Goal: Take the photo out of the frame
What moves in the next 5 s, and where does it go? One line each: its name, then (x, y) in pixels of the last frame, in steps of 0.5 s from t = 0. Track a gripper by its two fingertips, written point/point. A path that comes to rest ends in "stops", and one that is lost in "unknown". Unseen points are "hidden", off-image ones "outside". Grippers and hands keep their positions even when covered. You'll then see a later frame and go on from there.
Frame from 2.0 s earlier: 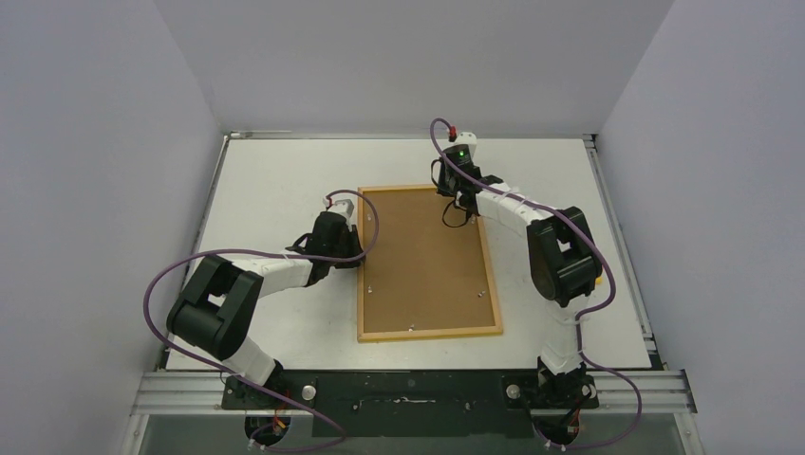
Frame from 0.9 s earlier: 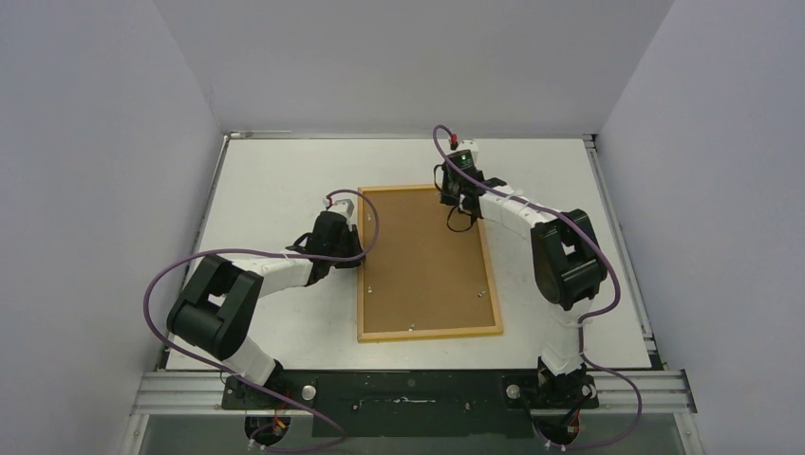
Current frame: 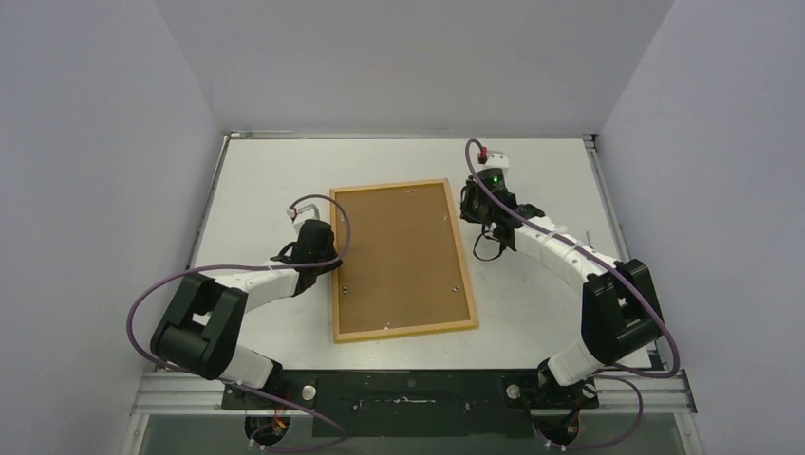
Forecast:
wooden picture frame: (398, 258) (388, 251) (398, 250) (409, 249) (415, 248) (416, 248) (417, 247) (417, 246) (418, 245) (421, 257) (424, 268)
robot's left gripper: (331, 258)/(336, 256) (323, 262)/(328, 259) (330, 266)/(343, 259) (356, 284)/(364, 280) (369, 288)/(378, 285) (337, 245)/(350, 239) (330, 185)/(363, 182) (339, 186)/(366, 189) (344, 200)/(358, 200) (333, 234)/(346, 230) (326, 254)/(345, 247)
robot's right gripper: (464, 207)/(469, 207) (475, 232)/(480, 233) (487, 254)/(493, 256) (501, 256)/(506, 258) (525, 271)/(531, 274) (516, 277)/(521, 280) (507, 276)/(512, 278) (503, 281)/(509, 284) (497, 277)/(502, 279) (485, 256)/(490, 257) (492, 241)/(497, 242)

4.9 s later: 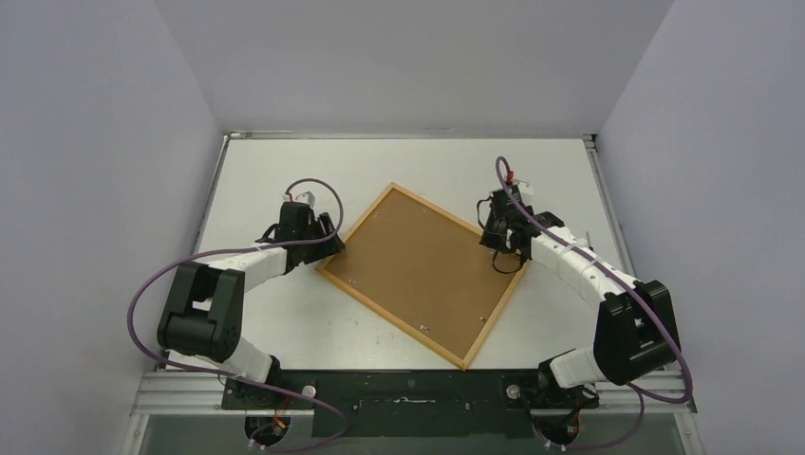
wooden picture frame: (424, 268) (424, 268) (424, 268) (414, 261) (403, 255) stops
clear-handled screwdriver: hidden hidden hidden hidden hidden hidden hidden (439, 263) (425, 266) (406, 271) (410, 263)
robot's left gripper: (327, 252)/(344, 246) (333, 236)/(357, 233) (329, 236)/(354, 234) (322, 245)/(348, 239) (314, 252)/(338, 243) (309, 269)/(333, 258) (310, 276)/(336, 264) (317, 269)/(343, 259) (354, 249)/(378, 243) (374, 261)/(397, 257) (378, 257)/(400, 252)
robot's right gripper: (485, 241)/(490, 243) (524, 268)/(530, 271) (520, 297)/(525, 300) (503, 278)/(507, 280) (492, 257)/(497, 258) (484, 239)/(489, 241) (483, 234)/(488, 236) (451, 247)/(456, 247) (405, 284)/(409, 282) (395, 271)/(398, 269) (403, 256)/(406, 254)

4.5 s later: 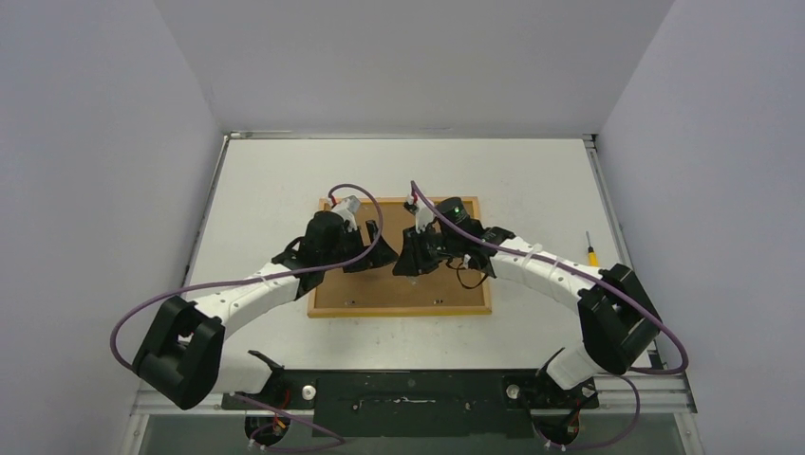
clear-handled screwdriver: (405, 271) (410, 263) (416, 254) (440, 249) (478, 249) stops
robot's left gripper: (375, 260)/(398, 256) (378, 258)/(400, 252) (378, 262)/(400, 256) (337, 257)/(367, 249) (299, 263)/(333, 253) (305, 271)/(326, 266) (310, 270)/(322, 266) stops
robot's right gripper: (395, 270)/(398, 268) (403, 254)/(407, 253) (403, 250)/(407, 249) (446, 237)/(451, 236) (483, 237)/(489, 237) (481, 234)/(487, 234) (483, 237)/(488, 237) (481, 238)/(487, 238) (476, 240)/(482, 240) stops

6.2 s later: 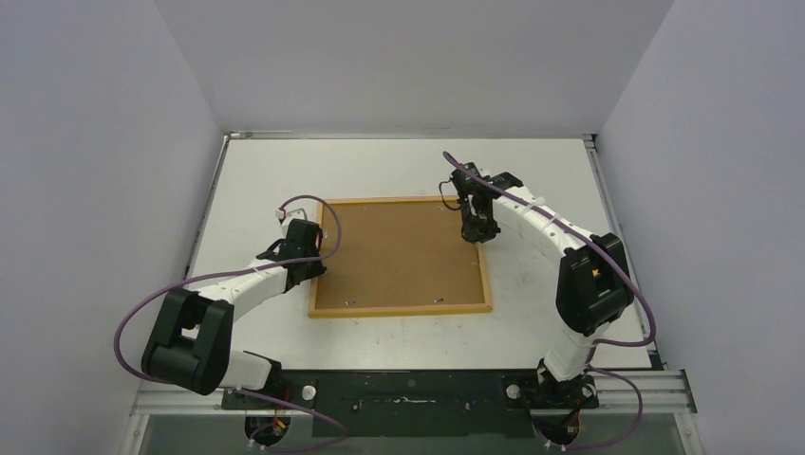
clear-handled screwdriver: (477, 245) (475, 246) (473, 248) (473, 249) (474, 251) (474, 254) (475, 255) (475, 256) (449, 236) (406, 222) (398, 213)
robot's right gripper: (474, 242)/(480, 241) (473, 242)/(479, 242) (469, 245)/(474, 244) (470, 244)/(476, 244) (472, 247)/(477, 246) (471, 254)/(477, 253) (470, 260)/(476, 259) (474, 258)/(480, 257) (466, 240)/(471, 239) (402, 217)/(407, 217) (390, 212)/(395, 212)

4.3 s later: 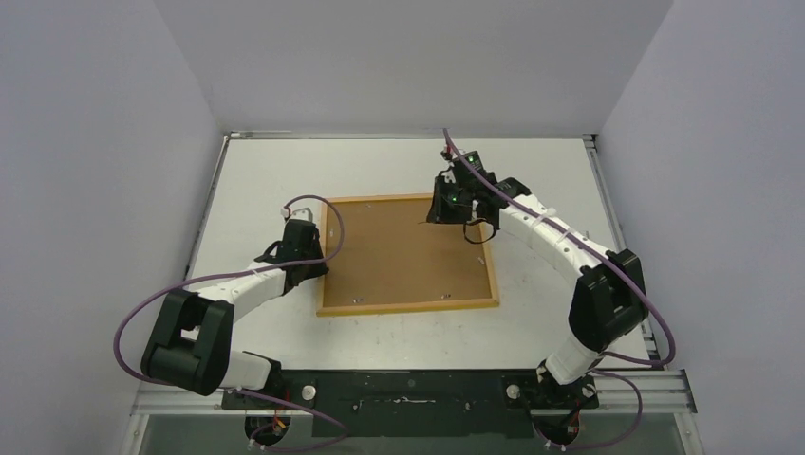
clear-handled screwdriver: (433, 222) (399, 217) (396, 208) (391, 205) (387, 207) (385, 212) (387, 226) (387, 243) (377, 261) (374, 264) (370, 251)
robot's left gripper: (319, 267)/(325, 266) (326, 269)/(331, 268) (326, 269)/(331, 268) (326, 269)/(331, 268) (326, 268)/(331, 268) (327, 269)/(333, 268) (330, 271)/(337, 270) (322, 261)/(340, 259) (325, 257)/(348, 256) (330, 259)/(353, 258) (347, 268)/(366, 270)
robot's right gripper: (428, 220)/(433, 220) (391, 221)/(396, 221) (393, 205)/(397, 205) (386, 202)/(390, 202) (383, 206)/(387, 206) (380, 213)/(384, 213) (387, 228)/(391, 228) (384, 247)/(388, 246) (374, 266)/(377, 264) (372, 271)/(376, 269) (370, 251)/(373, 249)

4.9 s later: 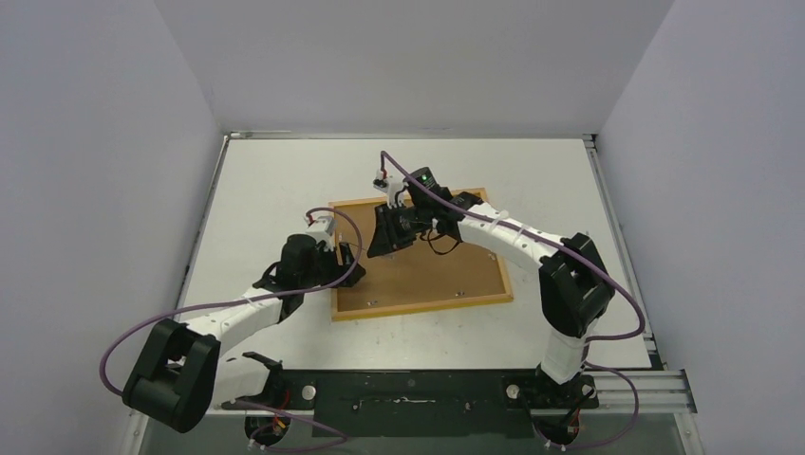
clear-handled screwdriver: (370, 253) (371, 238) (373, 224) (371, 218) (369, 221) (373, 223) (376, 232) (385, 245) (399, 264) hidden hidden
robot's left gripper: (345, 269)/(364, 270) (352, 257)/(377, 265) (377, 250)/(395, 261) (386, 249)/(401, 258) (391, 248)/(399, 254) (391, 249)/(393, 251) (387, 253)/(391, 255) (390, 269)/(393, 270) (401, 279)/(404, 281) (397, 290)/(401, 294) (399, 289)/(402, 294)
robot's right gripper: (370, 254)/(373, 253) (384, 251)/(388, 251) (373, 234)/(376, 232) (371, 227)/(373, 226) (368, 231)/(371, 229) (371, 234)/(374, 232) (374, 233)/(383, 228) (391, 228)/(410, 216) (391, 244)/(406, 237) (407, 268)/(423, 259) (414, 276)/(427, 269)

